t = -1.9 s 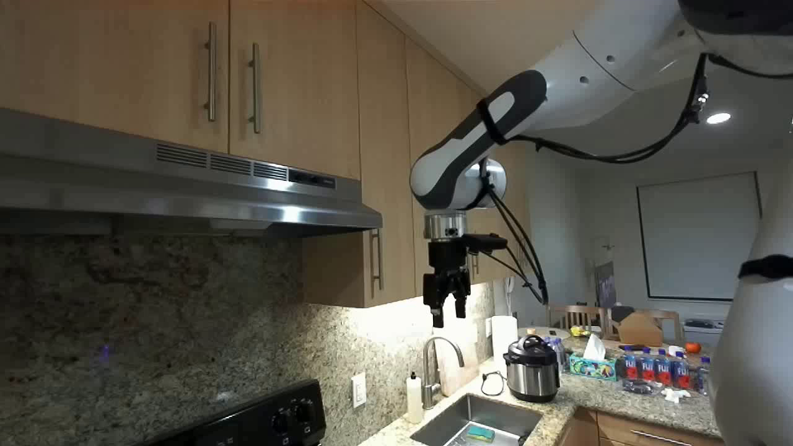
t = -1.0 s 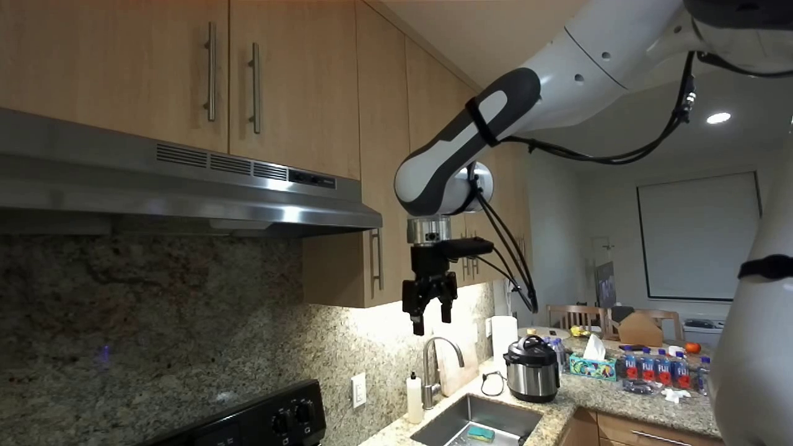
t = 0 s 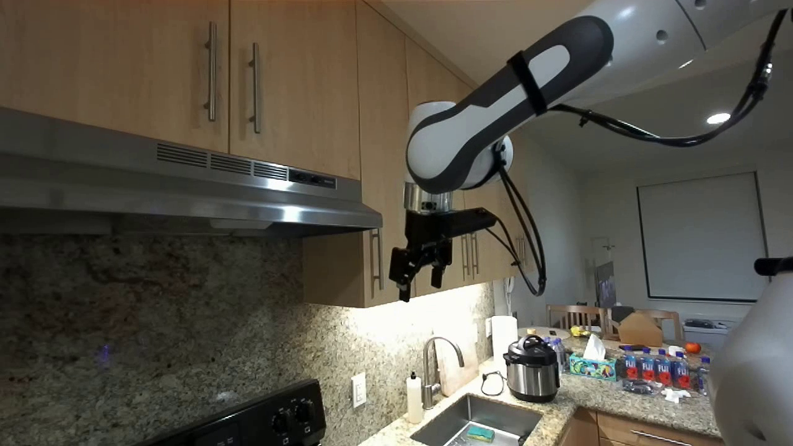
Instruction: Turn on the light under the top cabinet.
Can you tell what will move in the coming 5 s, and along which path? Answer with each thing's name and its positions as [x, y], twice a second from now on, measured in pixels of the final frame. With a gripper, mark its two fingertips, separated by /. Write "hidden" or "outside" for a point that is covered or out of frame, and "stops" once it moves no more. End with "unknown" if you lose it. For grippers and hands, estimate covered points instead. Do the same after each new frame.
gripper: [435, 288]/[406, 301] [429, 242]/[401, 253] [418, 202]/[393, 213] [388, 172]/[363, 181] [383, 171]/[358, 179] [380, 171]/[355, 180] [339, 159]/[313, 165] [319, 166]/[294, 167] [324, 175]/[301, 177] [317, 183]/[293, 186] [319, 186]/[296, 188]

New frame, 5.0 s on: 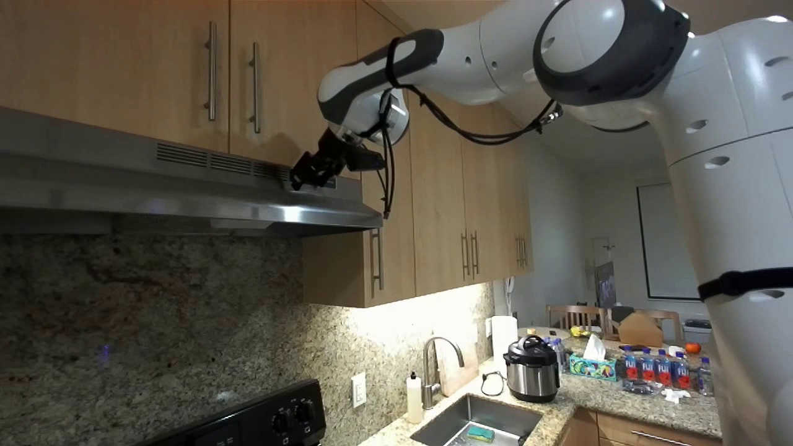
gripper: [319, 186]/[296, 188] [318, 187]/[296, 189] [317, 187]/[296, 190] [302, 176]/[281, 179] [277, 150]/[256, 152] [279, 142]/[258, 144] [298, 149]/[273, 153] [316, 165]/[286, 170] [347, 200]/[317, 209] [379, 261]/[353, 278] [390, 319]/[360, 336]

